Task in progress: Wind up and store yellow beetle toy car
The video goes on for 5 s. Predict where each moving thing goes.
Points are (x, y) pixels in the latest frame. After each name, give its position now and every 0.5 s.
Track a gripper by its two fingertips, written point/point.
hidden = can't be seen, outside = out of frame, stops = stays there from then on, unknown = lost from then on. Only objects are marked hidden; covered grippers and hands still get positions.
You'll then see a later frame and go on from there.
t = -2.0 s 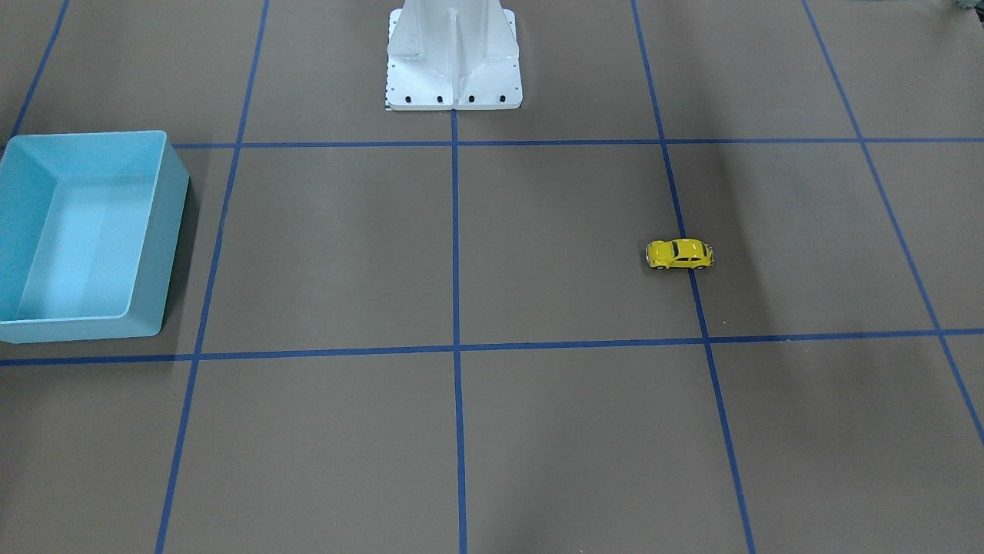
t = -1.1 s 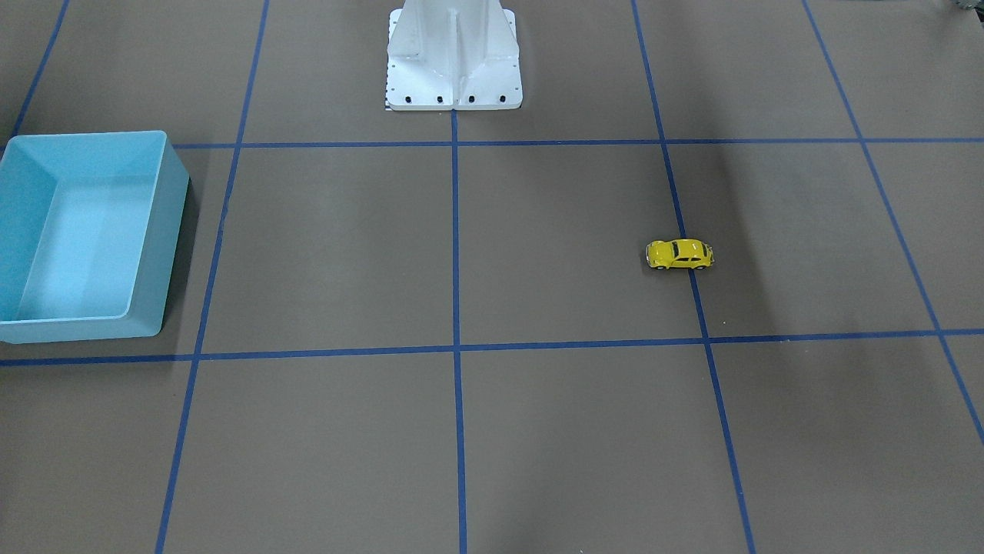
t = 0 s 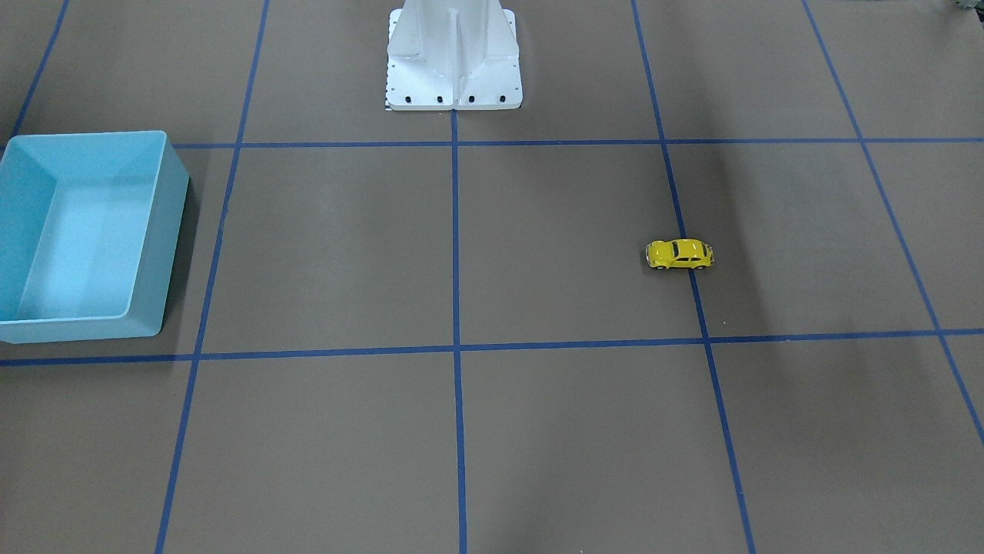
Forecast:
robot's left gripper: outside outside outside outside/(975, 203) (963, 235)/(899, 210) (851, 251)/(794, 215) (757, 250)/(712, 211) (705, 249)/(673, 206) (685, 255)/(667, 210) (682, 261)/(666, 216) (676, 273)/(660, 228)

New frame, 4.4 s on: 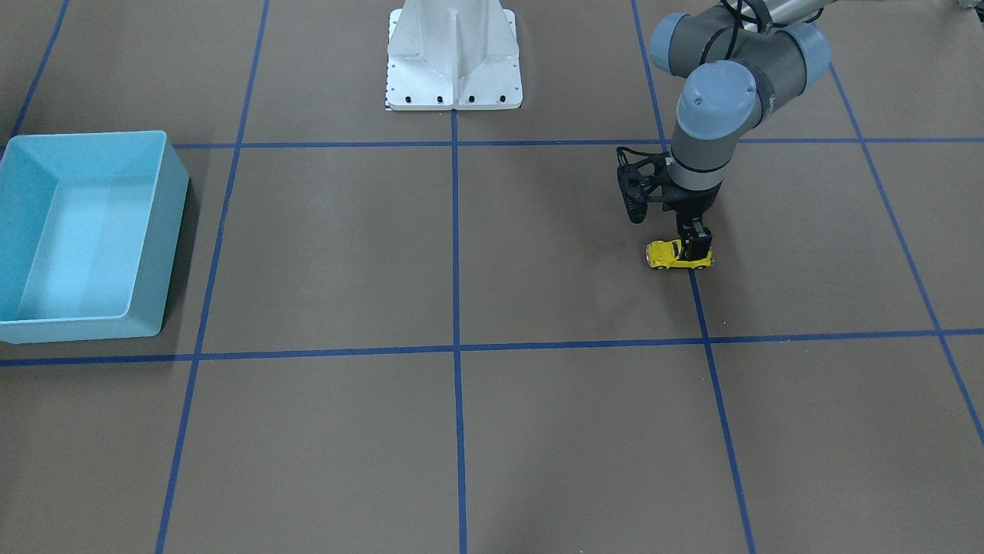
robot's left gripper: (683, 259)/(667, 214) (677, 272)/(661, 227) (675, 275)/(659, 230) (676, 277)/(661, 232) (671, 270)/(662, 242) (664, 258)/(663, 253) (669, 265)/(667, 260) (672, 267)/(671, 263) (665, 261)/(663, 256) stops

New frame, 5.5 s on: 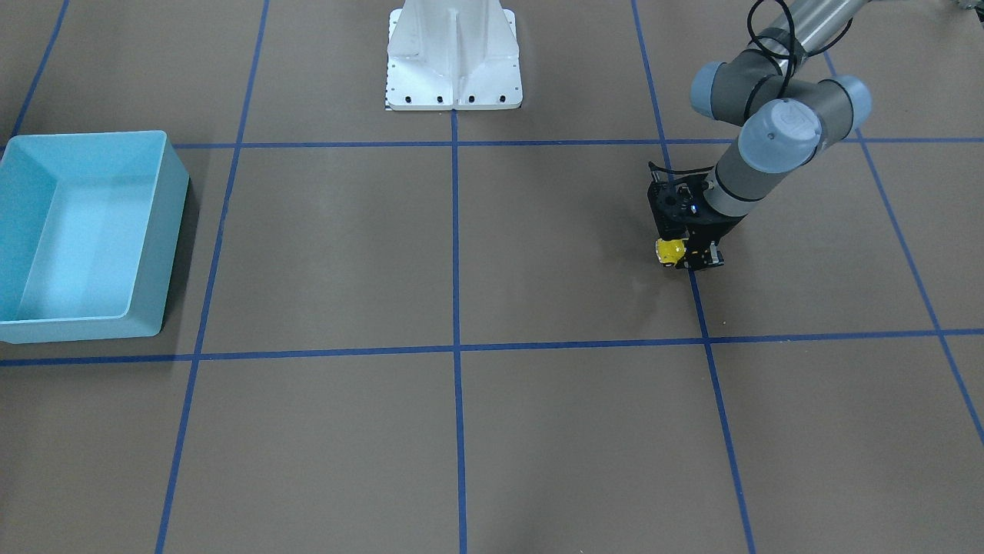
yellow beetle toy car: (687, 251) (692, 249) (695, 247) (700, 245) (707, 244) (714, 243) (721, 243) (727, 242) (731, 240) (736, 239) (740, 237)
robot's left gripper: (673, 259)/(672, 254) (677, 257)/(675, 253) (680, 255)/(679, 251) (687, 252)/(685, 247) (693, 250)/(691, 246) (700, 249)/(698, 244) (707, 251)/(706, 246) (713, 248)/(711, 243) (717, 245)/(715, 241) stops

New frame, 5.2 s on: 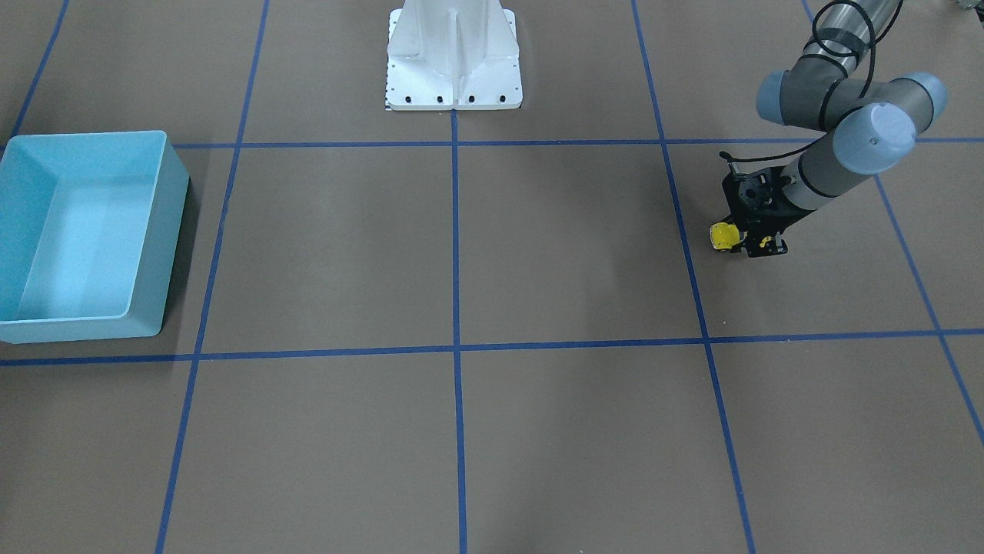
yellow beetle toy car: (743, 235) (746, 236) (750, 237) (737, 238) (690, 240) (402, 258) (318, 264) (257, 269) (209, 272) stops
robot's left gripper: (726, 243)/(724, 238) (730, 242)/(728, 237) (735, 244)/(733, 240) (737, 247)/(733, 237) (746, 262)/(731, 216) (756, 265)/(738, 219) (802, 274)/(767, 232) (869, 283)/(819, 248) (945, 279)/(887, 257) outside/(968, 244) outside

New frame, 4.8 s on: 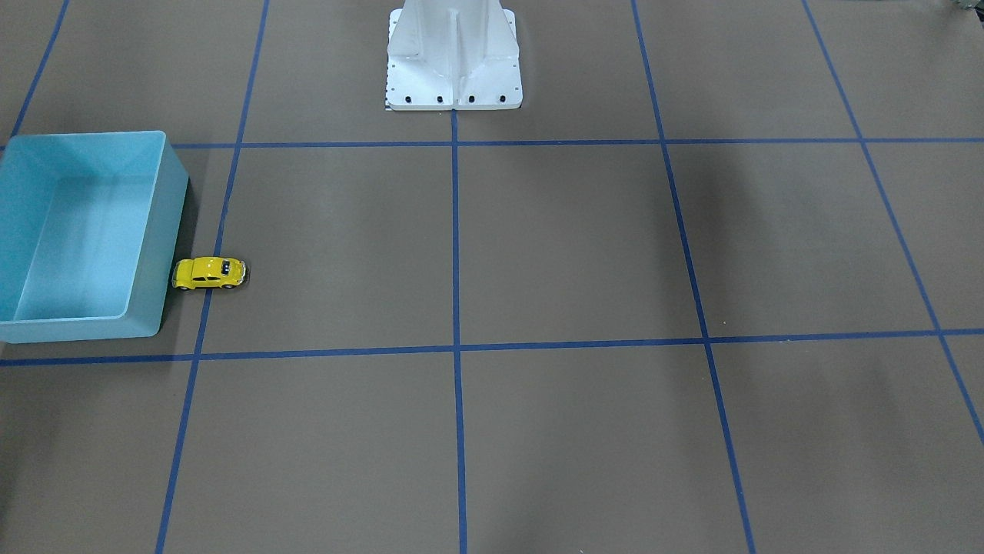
yellow beetle toy car: (209, 272) (209, 272) (209, 272) (209, 272) (209, 272) (209, 272) (209, 272) (209, 272) (209, 272) (209, 270) (179, 260)
robot's right gripper: outside outside (109, 299)/(35, 335) (174, 259)/(115, 304) (234, 221)/(200, 270) (224, 229)/(204, 279) (217, 238)/(198, 286) (215, 253)/(199, 299) (208, 253)/(193, 300) (204, 264)/(196, 293) (207, 261)/(200, 284)

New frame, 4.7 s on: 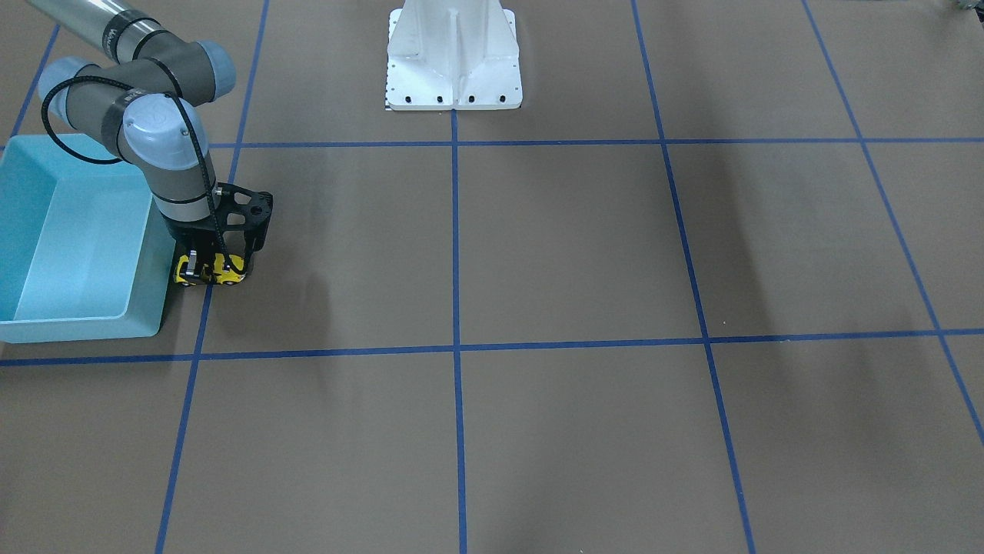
yellow beetle toy car: (209, 269) (160, 254) (110, 238) (63, 224) (67, 233) (73, 243) (84, 251) stops
robot's right gripper: (204, 267)/(198, 291) (210, 247)/(202, 271) (148, 219)/(138, 244) (53, 219)/(42, 244) (49, 235)/(39, 259) (62, 239)/(52, 263) (39, 214)/(13, 264) outside outside outside outside

